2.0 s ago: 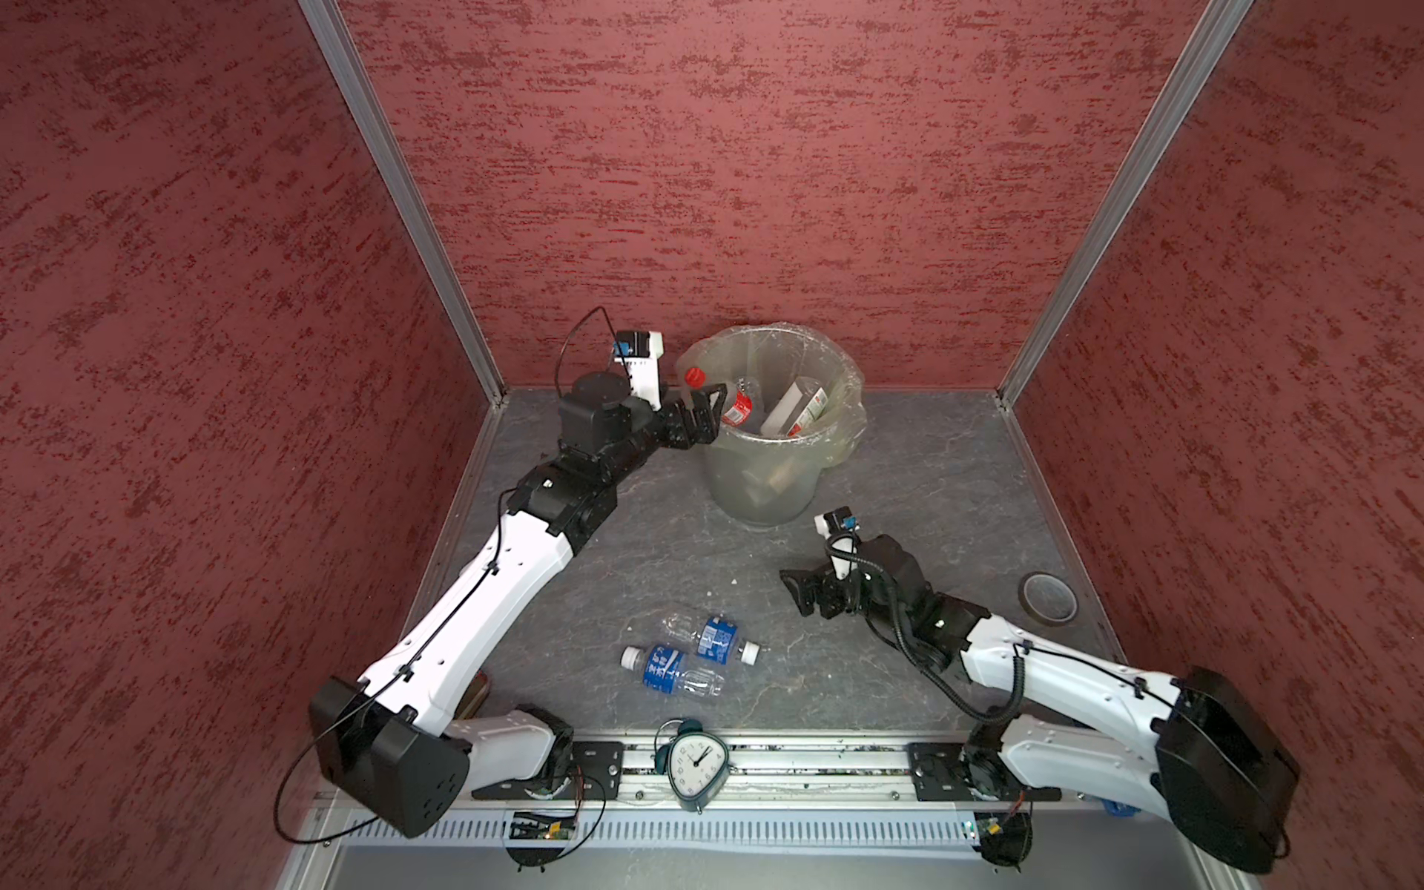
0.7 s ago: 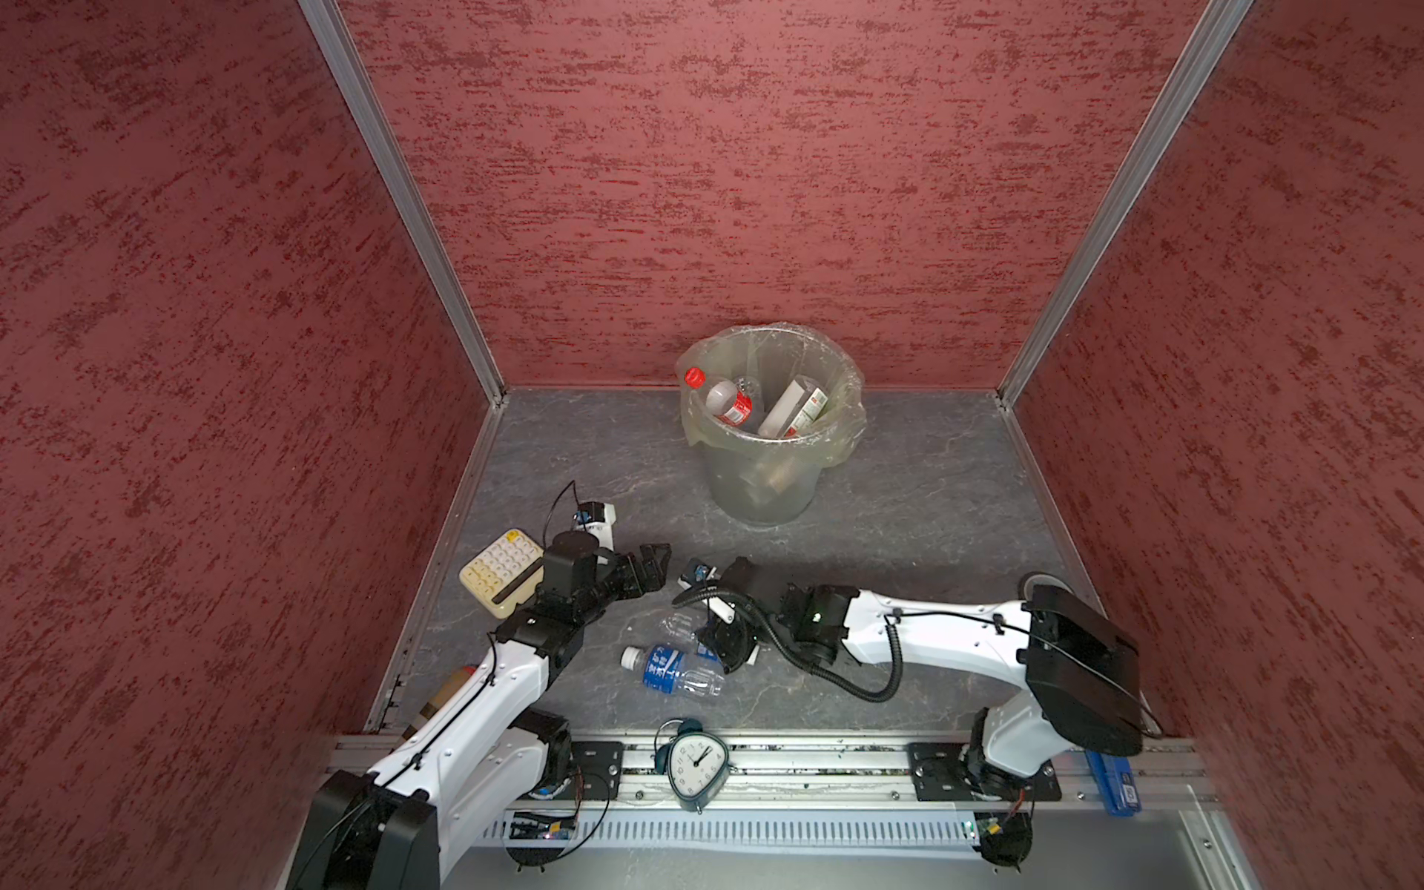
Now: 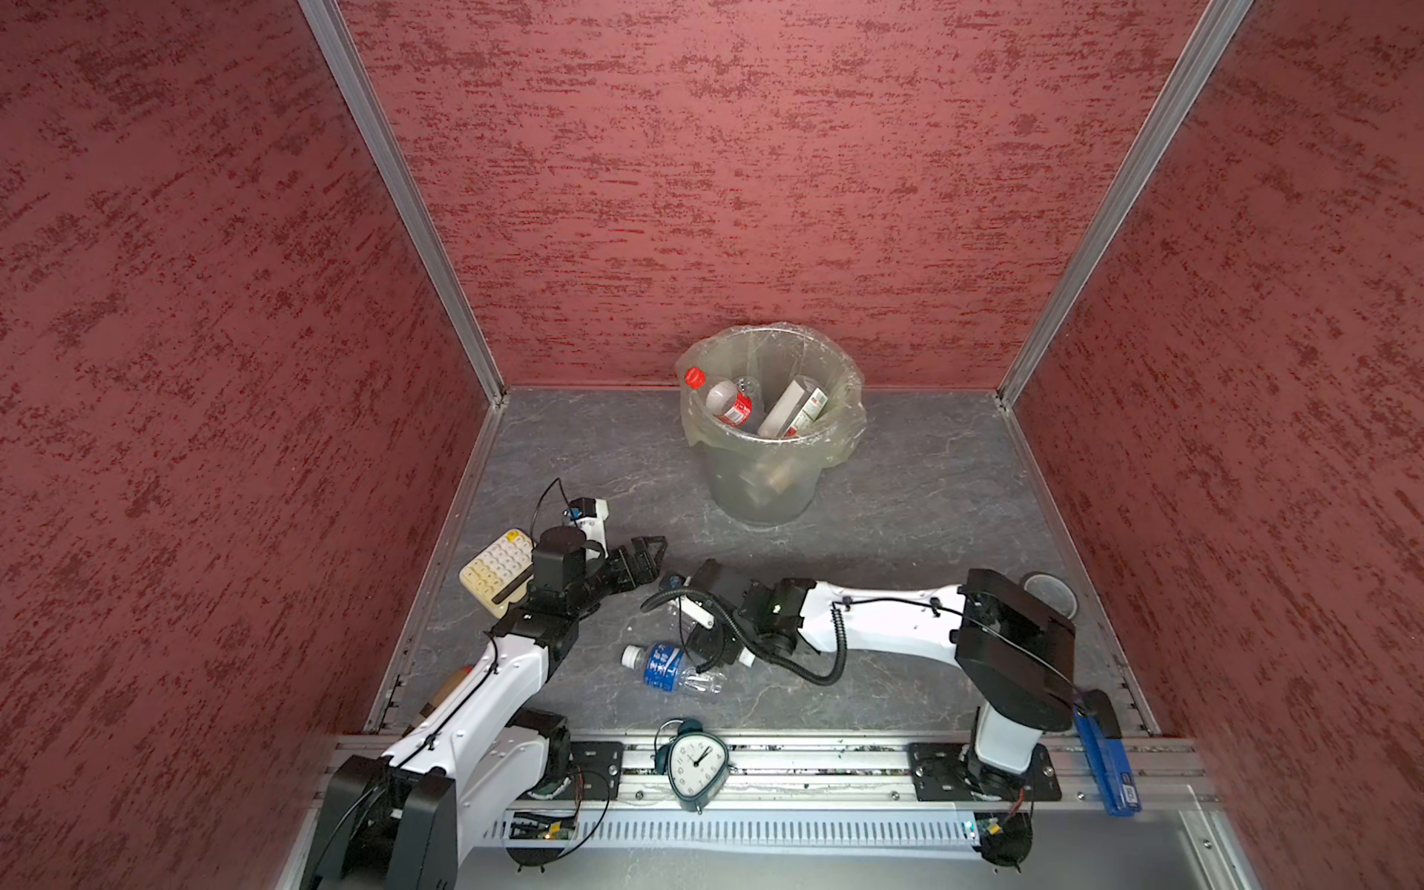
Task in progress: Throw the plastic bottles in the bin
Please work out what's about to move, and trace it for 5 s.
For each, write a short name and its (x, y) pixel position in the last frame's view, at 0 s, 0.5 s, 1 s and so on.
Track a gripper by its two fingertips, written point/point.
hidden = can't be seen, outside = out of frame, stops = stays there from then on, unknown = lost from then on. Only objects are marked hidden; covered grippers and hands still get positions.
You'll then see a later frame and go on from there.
clear blue-label water bottle: (710, 636) (714, 627) (723, 620) (732, 613) (741, 605) (755, 600) (769, 595) (815, 576) (843, 523) (825, 419) (812, 390)
robot's left gripper: (623, 552)/(664, 542) (622, 554)/(664, 542) (625, 555)/(666, 544) (627, 553)/(667, 543) (627, 553)/(668, 543) (627, 553)/(668, 544) (631, 553)/(671, 544) (656, 555)/(697, 557) (663, 557)/(705, 561) (662, 554)/(703, 559) (651, 548)/(693, 552)
robot's right gripper: (692, 641)/(710, 603) (693, 630)/(712, 595) (704, 619)/(721, 589) (734, 603)/(753, 578) (725, 597)/(746, 572) (726, 601)/(748, 575) (743, 593)/(765, 570) (792, 567)/(821, 550) (842, 554)/(872, 539) (806, 378)/(852, 369) (791, 350)/(852, 339)

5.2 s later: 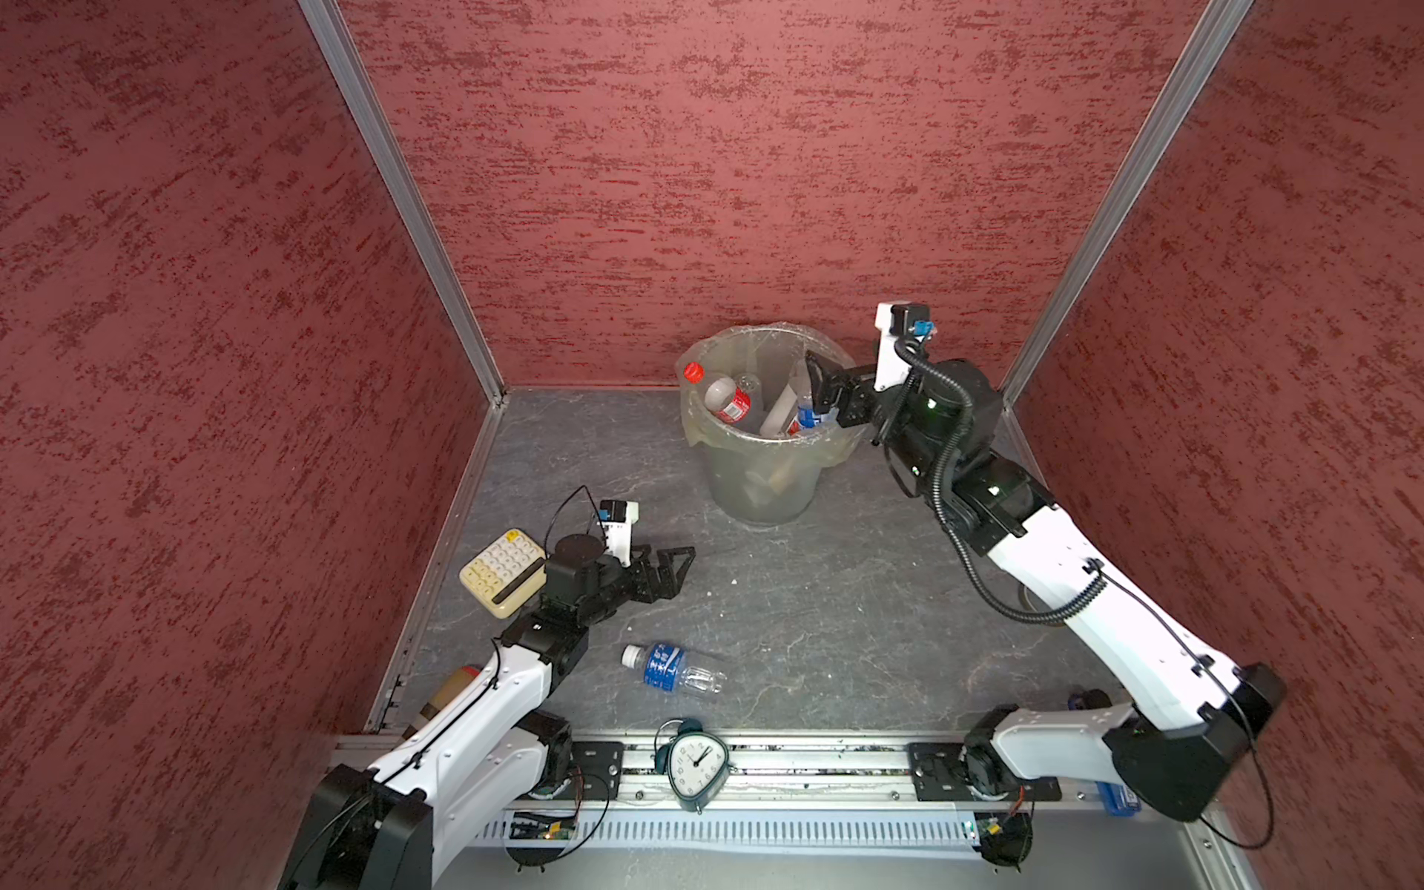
clear blue-label water bottle: (674, 670) (674, 670) (674, 670) (674, 670) (674, 670) (675, 671) (676, 671) (692, 665) (752, 616) (811, 559) (817, 381)
robot's left gripper: (651, 548)/(693, 552) (645, 555)/(687, 559) (642, 565)/(684, 570) (633, 563)/(675, 563) (627, 565)/(666, 560) (628, 564)/(667, 559) (627, 565)/(666, 559) (627, 566)/(665, 560) (641, 572)/(681, 571) (655, 574)/(696, 582) (655, 576)/(696, 583)
robot's right gripper: (811, 355)/(873, 344) (780, 503)/(830, 479) (733, 589)/(771, 550) (691, 657)/(721, 606) (669, 686)/(694, 631) (669, 699)/(691, 646) (675, 694)/(689, 658) (697, 682)/(708, 654) (744, 646)/(761, 621) (804, 578)/(830, 563) (810, 375)/(845, 369)

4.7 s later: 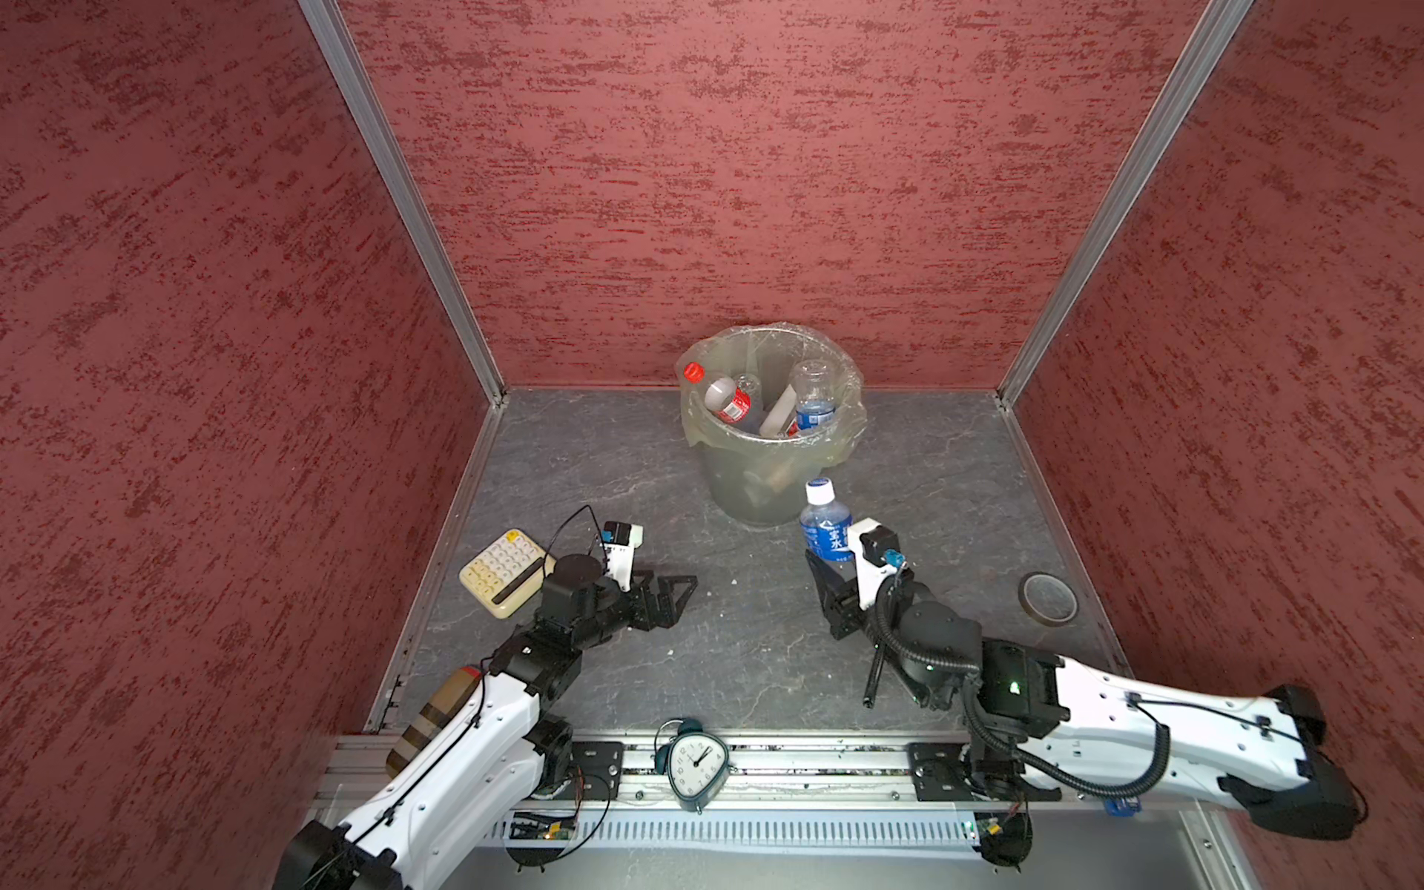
clear blue-label water bottle: (830, 538) (811, 303) (770, 366) stops
robot's left gripper: (655, 574)/(696, 582) (654, 576)/(695, 582) (653, 576)/(693, 581) (652, 568)/(693, 573) (642, 526)/(687, 528) (622, 500)/(670, 491) (596, 477)/(651, 476) (556, 505)/(615, 503) (542, 503)/(599, 501) (568, 497)/(619, 501) (576, 488)/(626, 495)
robot's right gripper: (809, 552)/(838, 538) (780, 297)/(843, 289) (794, 315)/(863, 305) (837, 384)/(904, 377) (891, 445)/(953, 452) (932, 476)/(990, 496) (948, 485)/(1004, 509) (949, 494)/(1005, 517) (945, 500)/(1001, 521) (942, 489)/(998, 508) (932, 493)/(989, 506)

